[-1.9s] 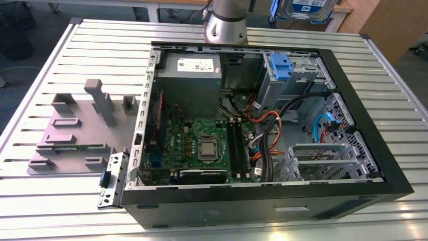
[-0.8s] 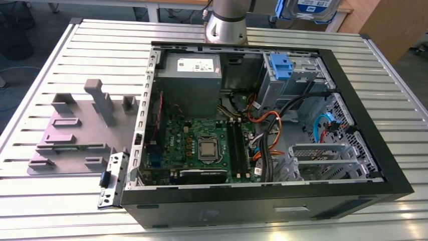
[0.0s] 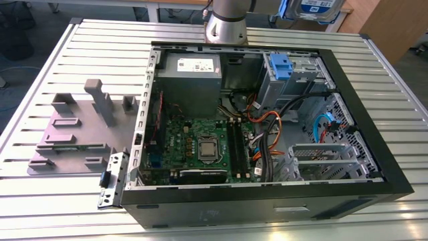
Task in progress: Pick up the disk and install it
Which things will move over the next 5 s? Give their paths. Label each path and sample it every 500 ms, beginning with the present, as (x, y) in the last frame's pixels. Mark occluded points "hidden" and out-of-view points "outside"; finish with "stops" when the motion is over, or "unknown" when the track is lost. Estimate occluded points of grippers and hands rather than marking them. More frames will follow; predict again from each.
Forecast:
hard disk in blue caddy: (311, 9) (314, 9) (316, 9) (319, 9) (321, 9) (324, 10) (326, 10) (328, 10) (330, 10) (333, 10) (335, 10)

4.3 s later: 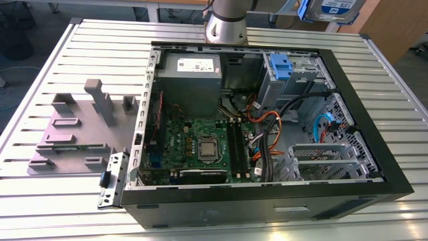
hard disk in blue caddy: (332, 10) (334, 10) (336, 10) (338, 10) (340, 10) (342, 10) (344, 10) (347, 10) (349, 11) (351, 11) (353, 11)

